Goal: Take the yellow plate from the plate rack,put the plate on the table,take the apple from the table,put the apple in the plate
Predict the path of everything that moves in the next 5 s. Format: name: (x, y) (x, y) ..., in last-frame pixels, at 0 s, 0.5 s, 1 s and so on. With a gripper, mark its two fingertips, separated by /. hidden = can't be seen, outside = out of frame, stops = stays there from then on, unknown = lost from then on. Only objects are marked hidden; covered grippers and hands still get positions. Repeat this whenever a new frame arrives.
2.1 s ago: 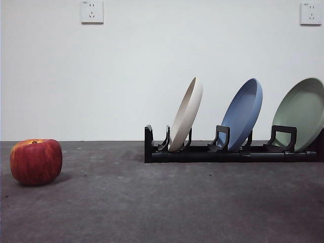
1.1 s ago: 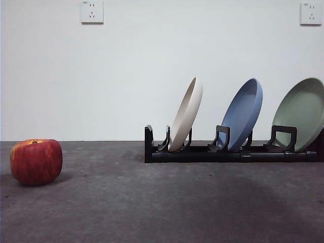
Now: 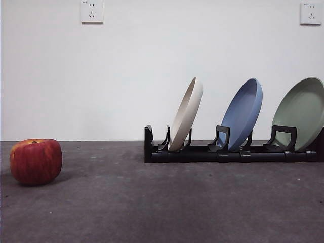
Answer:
pale yellow plate: (186, 114) (186, 114) (186, 114) (186, 114) (186, 114) (184, 103) (180, 77) (160, 23) (143, 7) (148, 81) (130, 176)
left gripper: outside (119, 22)/(128, 1) (161, 49)/(175, 29) (180, 84)/(206, 66) (188, 103)/(207, 94) (194, 86)/(199, 84) (186, 59)/(191, 58) outside outside (152, 61)/(153, 66) (137, 183)/(138, 194)

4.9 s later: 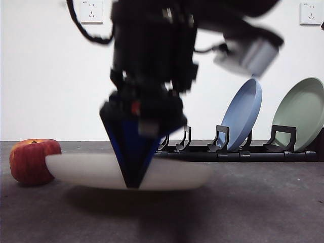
pale yellow plate: (129, 171) (134, 193) stops
red apple: (36, 162) (36, 162) (36, 162) (36, 162) (36, 162) (36, 162) (31, 162) (44, 136) (94, 100) (139, 153) (131, 171)
left gripper: (134, 180)/(133, 188) (151, 191)/(155, 217) outside outside outside outside outside outside outside outside outside
right gripper: outside outside (220, 29)/(223, 34) (90, 36)/(112, 54) (16, 98)/(78, 110) (7, 140)/(70, 142) (0, 164)/(56, 161) (17, 139)/(68, 136) (68, 101)/(119, 98) (114, 158)/(163, 147) (105, 177)/(159, 168)

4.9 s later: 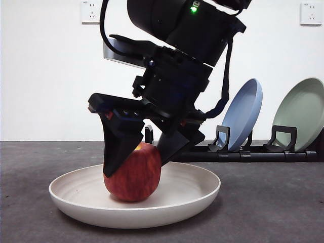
right gripper: (107, 177)/(158, 167) (100, 176)/(161, 169) (186, 67)/(215, 77) (238, 0)/(249, 20) outside outside outside outside outside outside outside

